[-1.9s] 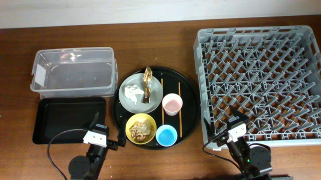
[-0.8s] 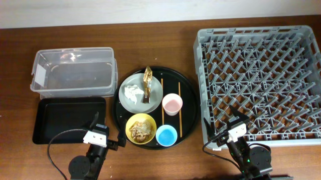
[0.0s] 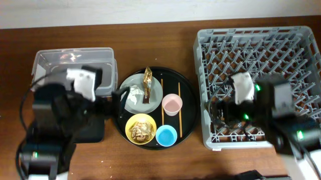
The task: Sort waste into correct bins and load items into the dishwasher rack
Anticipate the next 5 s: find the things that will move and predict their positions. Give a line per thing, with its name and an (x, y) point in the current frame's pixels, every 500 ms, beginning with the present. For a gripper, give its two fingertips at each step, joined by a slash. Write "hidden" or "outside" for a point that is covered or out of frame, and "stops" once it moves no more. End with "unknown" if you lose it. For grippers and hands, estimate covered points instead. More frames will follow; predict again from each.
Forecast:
blue cup: (167, 136) (167, 136) (165, 135) (166, 117) (167, 99) (192, 93) (229, 111) (225, 123) (221, 125) (219, 127) (219, 127)
pink cup: (172, 104) (172, 104) (172, 104) (172, 104) (172, 104) (172, 104) (172, 104) (171, 102) (171, 102) (172, 101) (173, 94)
robot's left gripper: (102, 80)/(129, 88) (149, 115)/(161, 119) (156, 130)/(158, 131) (160, 102)/(160, 102) (159, 88)/(159, 88) (160, 88)/(160, 88) (150, 96)/(155, 96) (146, 97)/(153, 97) (146, 97)/(153, 97) (159, 95)/(170, 98) (171, 80)/(171, 80)
robot's right gripper: (205, 105)/(230, 97) (210, 97)/(236, 94) (212, 98)/(239, 95) (201, 104)/(220, 96) (172, 99)/(181, 78) (184, 94)/(187, 84) (233, 119)/(247, 122) (222, 121)/(236, 123) (213, 118)/(234, 120) (218, 108)/(240, 110) (198, 104)/(214, 96)

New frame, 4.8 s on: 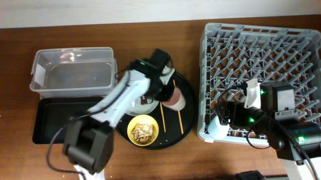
pink cup: (174, 99) (173, 86) (199, 92) (242, 129) (210, 156) (202, 157) (207, 165) (209, 167) hidden (219, 150) (219, 150)
robot's left gripper: (168, 101)/(168, 101) (178, 82)/(178, 82) (173, 85)/(178, 84) (162, 88)/(172, 89) (155, 93)/(166, 94) (169, 134)/(180, 140) (174, 151)/(184, 152) (121, 120)/(142, 121) (122, 120)/(144, 121) (144, 123)/(164, 129) (205, 149)/(219, 155)
robot's right gripper: (216, 108)/(237, 110) (182, 97)/(188, 80) (197, 94)/(203, 88) (242, 122)/(256, 127) (239, 109)/(264, 117) (234, 105)/(258, 109) (230, 116)/(252, 121) (204, 171)/(223, 169) (210, 168)/(215, 168) (221, 137)/(232, 140) (236, 126)/(255, 132)

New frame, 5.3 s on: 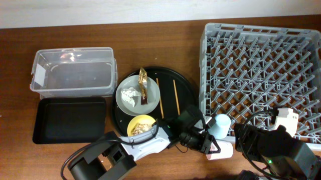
pink cup: (219, 150) (218, 148) (167, 102) (157, 95) (156, 93) (151, 94) (228, 112) (247, 116) stops
robot's left gripper: (211, 149)/(220, 152) (218, 149)/(218, 149) (158, 109)/(158, 109) (145, 100)/(145, 100) (145, 99)/(145, 99) (143, 99)/(143, 99) (144, 88)/(145, 98) (148, 88)/(149, 100) (136, 107)/(151, 103) (148, 121)/(162, 122) (160, 129)/(160, 129)
robot's right gripper: (236, 126)/(255, 132) (236, 126)/(255, 132) (195, 122)/(217, 111) (196, 89)/(204, 79) (164, 101)/(167, 93) (161, 98)/(162, 91) (239, 111)/(251, 114) (243, 116)/(256, 121) (233, 106)/(253, 110) (208, 110)/(227, 112) (208, 110)/(228, 112)

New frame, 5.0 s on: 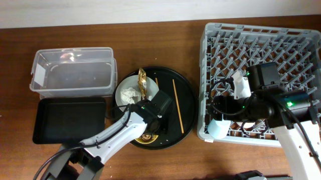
yellow bowl: (145, 129) (135, 123) (90, 106) (85, 105) (90, 108) (133, 125) (141, 130) stops
food scraps: (145, 130) (136, 126) (86, 109) (84, 116) (83, 121) stops
crumpled white napkin: (130, 96) (132, 93) (132, 93) (132, 93) (132, 93) (132, 93) hidden (124, 90) (95, 80) hidden (87, 78)
gold and brown wrapper: (143, 87) (146, 85) (146, 85) (146, 85) (146, 85) (146, 85) (147, 85) (147, 85) (147, 85) hidden (63, 72)
robot's left gripper: (160, 129)/(160, 129) (152, 123)/(152, 123) (98, 99)/(98, 99) (75, 94)/(75, 94) (81, 103)/(81, 103) (147, 120)/(147, 120) (143, 106)/(166, 109) (130, 97)/(130, 97) (99, 68)/(116, 65) (147, 95)/(147, 95) (72, 75)/(97, 67)

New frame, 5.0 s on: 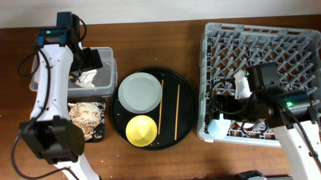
yellow bowl: (141, 130) (141, 130) (141, 130) (141, 130) (141, 130) (141, 130) (209, 98) (276, 66) (267, 69) (246, 76) (237, 86)
robot's left gripper: (72, 75)/(97, 67) (81, 82)/(115, 82) (64, 91)/(97, 90) (81, 114)/(109, 114) (85, 114)/(112, 115) stops
robot's right gripper: (207, 109)/(232, 113) (207, 107)/(232, 110) (207, 107)/(232, 110) (207, 107)/(232, 110) (207, 107)/(231, 110) (150, 135)/(167, 128) (157, 128)/(157, 128) (286, 71)/(286, 71) (273, 74)/(273, 74) (235, 72)/(248, 73) (162, 118)/(174, 114)

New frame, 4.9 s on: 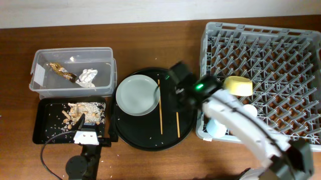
grey plate: (138, 95) (138, 95) (138, 95) (144, 90) (154, 84) hidden (272, 64) stops
wooden chopstick: (160, 107) (160, 107) (162, 107) (167, 106) (173, 105) (173, 105) (173, 105) (172, 105) (173, 106) (175, 108) (185, 86)
wooden chopstick: (177, 110) (177, 110) (177, 110) (177, 109) (177, 109) (177, 109) (177, 109) (177, 109) (177, 109) (177, 109) (187, 86)
robot's right gripper: (175, 103)/(188, 100) (143, 114)/(152, 116) (138, 112)/(148, 115) (154, 114)/(154, 114) (262, 69)/(262, 69) (284, 71)/(294, 74) (172, 107)/(183, 104) (172, 111)/(173, 111) (216, 75)/(216, 75) (174, 108)/(183, 106) (178, 104)/(179, 104)

